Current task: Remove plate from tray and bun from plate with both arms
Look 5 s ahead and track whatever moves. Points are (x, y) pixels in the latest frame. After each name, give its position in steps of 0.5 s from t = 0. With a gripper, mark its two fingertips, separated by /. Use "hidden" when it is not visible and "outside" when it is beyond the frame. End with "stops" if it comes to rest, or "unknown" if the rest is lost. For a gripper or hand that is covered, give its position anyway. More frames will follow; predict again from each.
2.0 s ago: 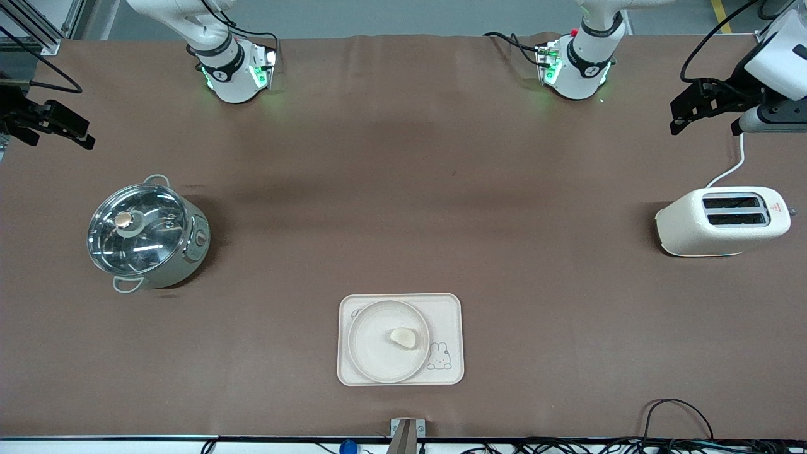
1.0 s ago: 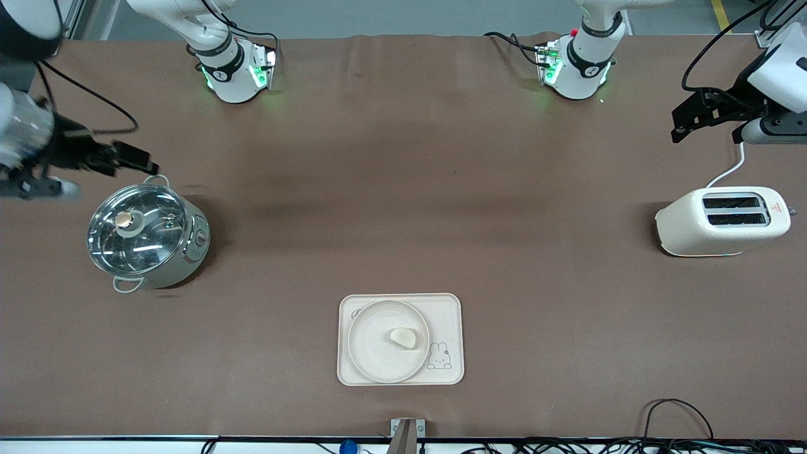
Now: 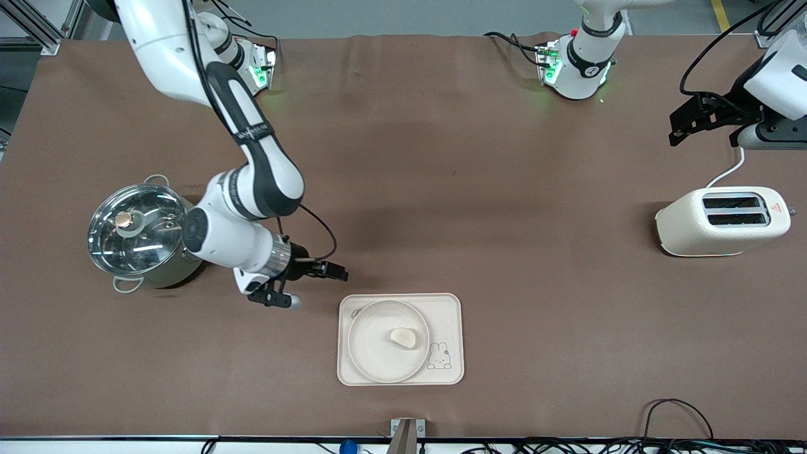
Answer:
round cream plate: (388, 340) (388, 340) (388, 340) (388, 340) (390, 338) (394, 333) (399, 323) (398, 292) (396, 261) (395, 238) (395, 238)
small white bun: (402, 338) (402, 338) (402, 338) (402, 338) (404, 332) (407, 315) (407, 295) (406, 267) (404, 239) (403, 219) (403, 219)
robot's left gripper: (669, 144)/(725, 145) (668, 146)/(724, 147) (670, 146)/(725, 147) (670, 149)/(725, 149) (690, 153)/(745, 151) (689, 156)/(743, 155) (690, 159)/(744, 157) (696, 158)/(750, 156) stops
robot's right gripper: (316, 274)/(345, 277) (327, 305)/(355, 311) (340, 319)/(361, 323) (349, 323)/(358, 325) (356, 322)/(362, 323) (358, 325)/(359, 325) (365, 316)/(366, 316) (360, 271)/(361, 271) (359, 236)/(361, 236) (353, 233)/(365, 234) (316, 233)/(343, 235)

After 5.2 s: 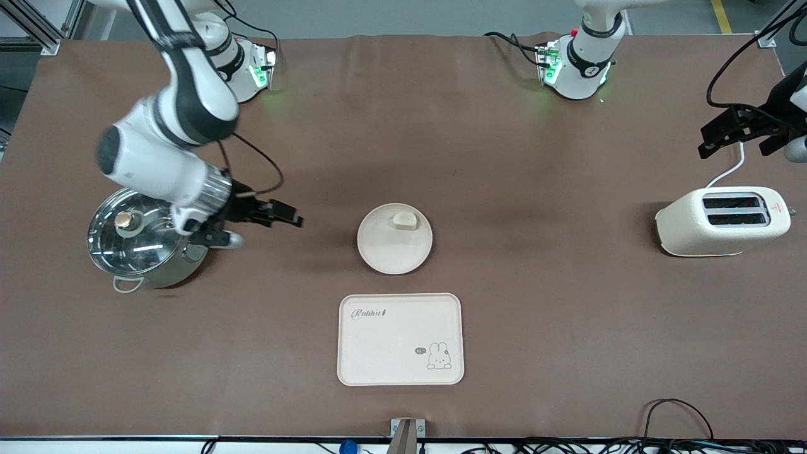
robot's left gripper: (699, 157)/(755, 154) (697, 156)/(753, 154) (696, 155)/(752, 153) (698, 154)/(754, 151) (698, 150)/(756, 147) (635, 161)/(689, 160) (493, 220)/(533, 206) (420, 236)/(447, 213) (400, 237)/(418, 216) (397, 236)/(410, 221) (402, 228)/(403, 226)
robot's right gripper: (271, 223)/(300, 223) (161, 181)/(197, 180) (59, 163)/(110, 166) (33, 180)/(84, 185) (34, 182)/(85, 187) (36, 181)/(87, 186) (38, 179)/(89, 184) (40, 178)/(90, 183) (40, 178)/(90, 183) (40, 178)/(91, 183) (48, 181)/(98, 185)

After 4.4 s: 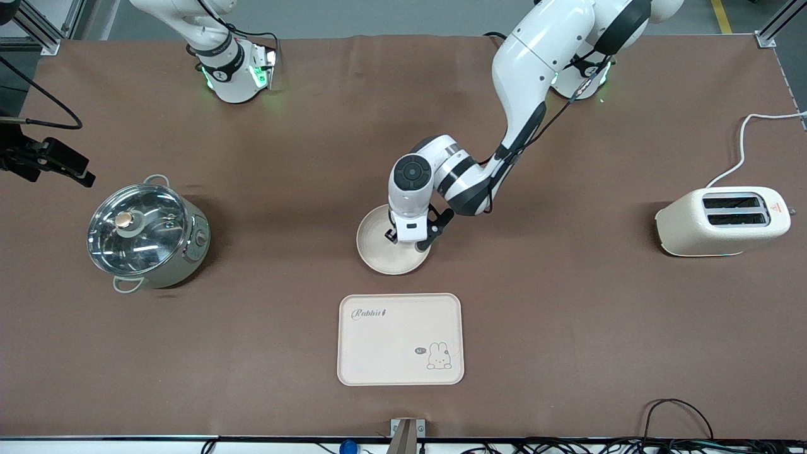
robot's left gripper: (397, 236)/(411, 220) (401, 229)/(404, 226) (411, 229)/(412, 227) (518, 275)/(519, 273) (581, 288)/(582, 286) (587, 294)/(591, 285) (594, 317)/(608, 285) (647, 292)/(677, 261) (714, 228)/(768, 211) (729, 168)/(789, 162) (676, 129)/(734, 128)
robot's right gripper: (40, 178)/(90, 183) (47, 181)/(97, 185) (51, 182)/(101, 186) (152, 220)/(194, 217) (259, 252)/(293, 249) (276, 259)/(309, 256) (269, 261)/(301, 259) (198, 248)/(232, 247) (83, 197)/(130, 196) (3, 146)/(58, 149) (7, 148)/(63, 150)

